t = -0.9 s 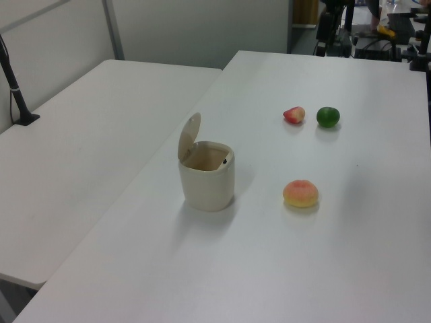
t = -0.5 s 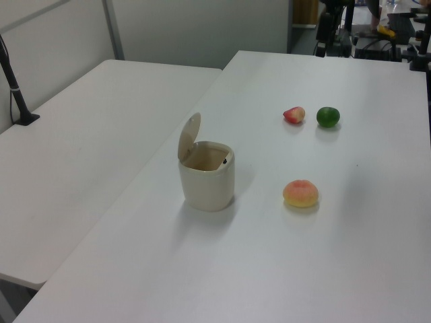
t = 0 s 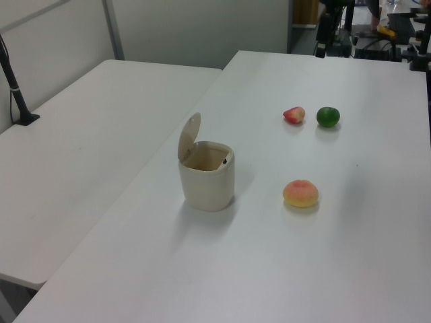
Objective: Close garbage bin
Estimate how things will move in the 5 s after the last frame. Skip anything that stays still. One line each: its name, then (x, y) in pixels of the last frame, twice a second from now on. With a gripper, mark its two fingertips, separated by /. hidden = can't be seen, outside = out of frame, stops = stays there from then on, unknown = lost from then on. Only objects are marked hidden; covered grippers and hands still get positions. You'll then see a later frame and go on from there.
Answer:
gripper: (327, 47)/(320, 58) (322, 54)/(319, 59) (317, 59)/(317, 59) (298, 64)/(298, 64) (263, 64)/(263, 64) (230, 79)/(230, 79) (202, 98)/(202, 98) (184, 108)/(184, 108) (183, 115)/(183, 115) (187, 123)/(187, 123) (199, 131)/(199, 132)

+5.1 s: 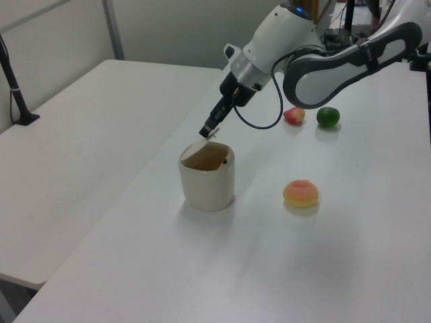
gripper: (202, 133)/(202, 134) (210, 144)/(210, 145) (213, 151)/(213, 151) (214, 152)/(213, 152) (214, 152)/(213, 152) (214, 154)/(214, 154) (215, 153)/(215, 153) (225, 136)/(224, 136) (275, 89)/(265, 97) (326, 60)/(313, 71) (339, 45)/(328, 55)

